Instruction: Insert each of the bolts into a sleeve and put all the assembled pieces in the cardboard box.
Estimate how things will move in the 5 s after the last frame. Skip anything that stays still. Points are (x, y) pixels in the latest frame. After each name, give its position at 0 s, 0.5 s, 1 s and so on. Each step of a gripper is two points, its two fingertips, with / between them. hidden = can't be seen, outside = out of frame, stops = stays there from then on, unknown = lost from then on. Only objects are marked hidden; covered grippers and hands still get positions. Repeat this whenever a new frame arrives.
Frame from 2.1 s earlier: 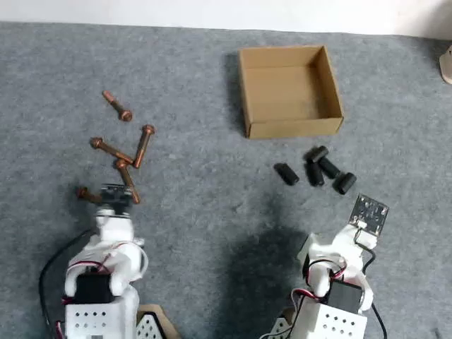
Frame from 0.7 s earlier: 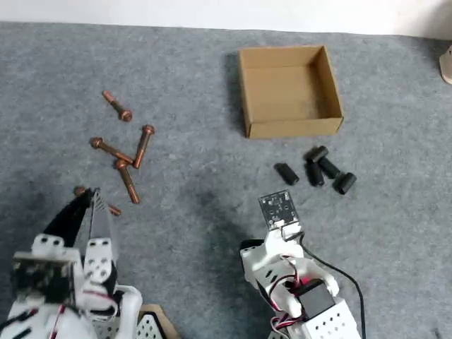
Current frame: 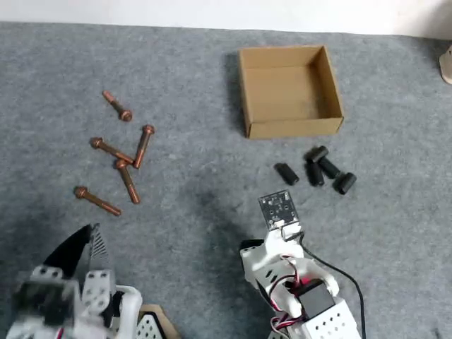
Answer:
left gripper: (90, 225)/(97, 224) (104, 203)/(114, 203) (117, 181)/(130, 183) (129, 161)/(145, 163) (136, 142)/(157, 145) (130, 138)/(153, 141) stops
right gripper: (244, 244)/(255, 241) (244, 244)/(255, 241) (244, 244)/(255, 241) (244, 244)/(255, 241) (244, 244)/(255, 241) (244, 244)/(255, 241) (244, 244)/(255, 241) (251, 238)/(262, 236) (269, 224)/(279, 225) (286, 214)/(299, 216) (295, 205)/(313, 206)

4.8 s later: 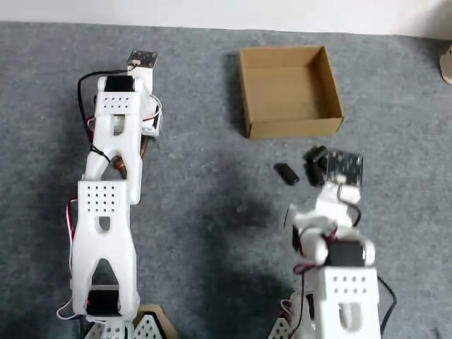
copper bolt: (143, 146) (143, 146) (143, 146) (143, 146) (145, 146) (148, 145) (153, 143) (151, 142) hidden (166, 124) (171, 122)
left gripper: (130, 138)/(155, 142) (130, 138)/(155, 142) (130, 138)/(155, 142) (130, 138)/(155, 142) (133, 138)/(155, 142) (141, 138)/(156, 141) (148, 140)/(158, 141) (146, 138)/(157, 139) (137, 123)/(147, 124) (161, 113)/(171, 113) (165, 111)/(175, 111)
right gripper: (297, 212)/(312, 215) (293, 195)/(315, 193) (287, 189)/(309, 184) (282, 184)/(302, 176) (279, 179)/(298, 171) (280, 177)/(297, 170) (281, 177)/(296, 170) (280, 177)/(295, 173) (270, 177)/(285, 172) (261, 168)/(275, 162) (256, 159)/(269, 154)

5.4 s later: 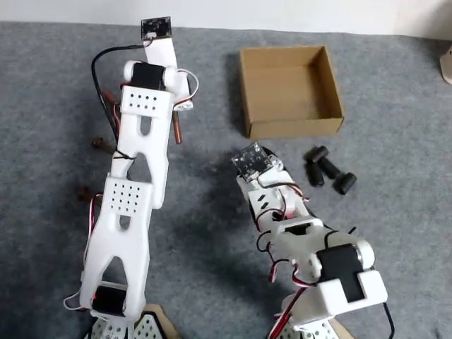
copper bolt: (174, 121) (178, 128) (182, 135) (179, 125) (198, 113) (209, 111) (215, 108) (219, 113) (223, 123) (224, 125) (226, 129)
black sleeve: hidden hidden (251, 158) (251, 157) (245, 160) (240, 164) (238, 166) stops
left gripper: (169, 110)/(179, 109) (172, 116)/(182, 115) (176, 121)/(186, 121) (173, 111)/(183, 111) (193, 99)/(203, 98) (202, 97)/(212, 95) (206, 94)/(216, 90) (210, 99)/(221, 94) (214, 108)/(224, 104) (214, 109)/(225, 105) (217, 114)/(227, 110)
right gripper: (251, 153)/(264, 147) (246, 151)/(260, 148) (242, 150)/(256, 148) (242, 148)/(255, 143) (235, 151)/(249, 146) (229, 155)/(244, 149) (227, 157)/(241, 151) stops

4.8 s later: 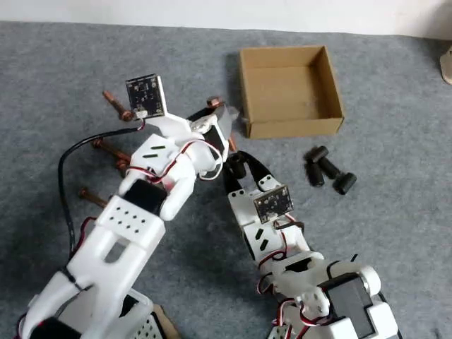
copper bolt: (224, 124) (231, 139) (241, 161) (248, 169) (264, 172) (271, 174) (281, 161) (285, 114) hidden hidden hidden
black sleeve: (237, 166) (238, 168) (241, 168) (248, 169) (264, 170) (270, 171) (281, 158) hidden hidden hidden hidden
left gripper: (214, 108)/(225, 104) (222, 124)/(233, 122) (232, 147)/(243, 146) (237, 156)/(251, 158) (237, 166)/(260, 171) (222, 165)/(243, 166) (216, 150)/(222, 150) (218, 151)/(223, 154) stops
right gripper: (227, 157)/(241, 152) (228, 159)/(243, 153) (233, 162)/(252, 157) (241, 161)/(259, 157) (254, 156)/(270, 153) (260, 156)/(276, 155) (270, 146)/(287, 145) (273, 102)/(290, 101) (266, 95)/(282, 93) (261, 98)/(278, 96) (257, 106)/(275, 104)

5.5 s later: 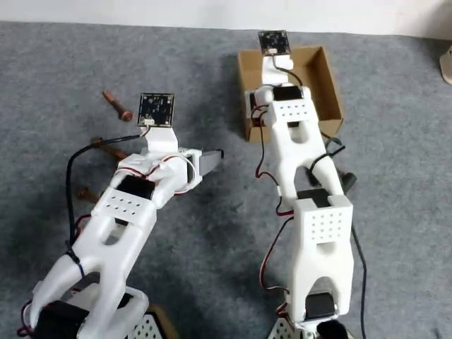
black sleeve: (314, 174) (314, 174) (314, 174) (314, 174) (314, 174) (314, 174) (314, 174) (314, 175) (311, 176) (308, 177) (304, 179)
right gripper: (253, 115)/(273, 113) (260, 94)/(281, 94) (293, 84)/(313, 91) (312, 122)/(330, 133) (310, 142)/(327, 155) (311, 146)/(328, 160) (311, 148)/(328, 162) (311, 150)/(327, 164) (309, 151)/(325, 165) (307, 151)/(322, 166) (305, 151)/(320, 166)

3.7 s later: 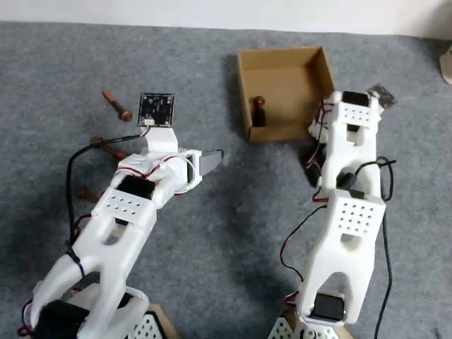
black sleeve: (314, 175) (310, 177) (306, 178) (302, 179) (297, 184) (290, 190) (289, 193) stops
black sleeve: hidden hidden hidden hidden (308, 182) (305, 185) (302, 187) stops
black sleeve: (316, 155) (314, 156) (312, 156) (310, 157) (307, 157) (302, 157) (303, 156) (306, 155) (308, 155) (308, 155) (305, 158)
left gripper: (218, 151)/(223, 154) (218, 151)/(223, 154) (219, 152)/(224, 154) (219, 152)/(224, 155) (219, 152)/(224, 155) (219, 152)/(224, 155) (219, 152)/(224, 155) (219, 152)/(224, 155) (219, 152)/(224, 155) (219, 152)/(224, 155) (209, 149)/(217, 151)
right gripper: (311, 151)/(327, 165) (308, 151)/(324, 165) (306, 151)/(321, 166) (304, 151)/(319, 166) (301, 151)/(314, 166) (296, 151)/(310, 165) (298, 149)/(311, 164) (300, 148)/(313, 163) (302, 148)/(315, 162) (302, 148)/(314, 163) (299, 151)/(310, 165)

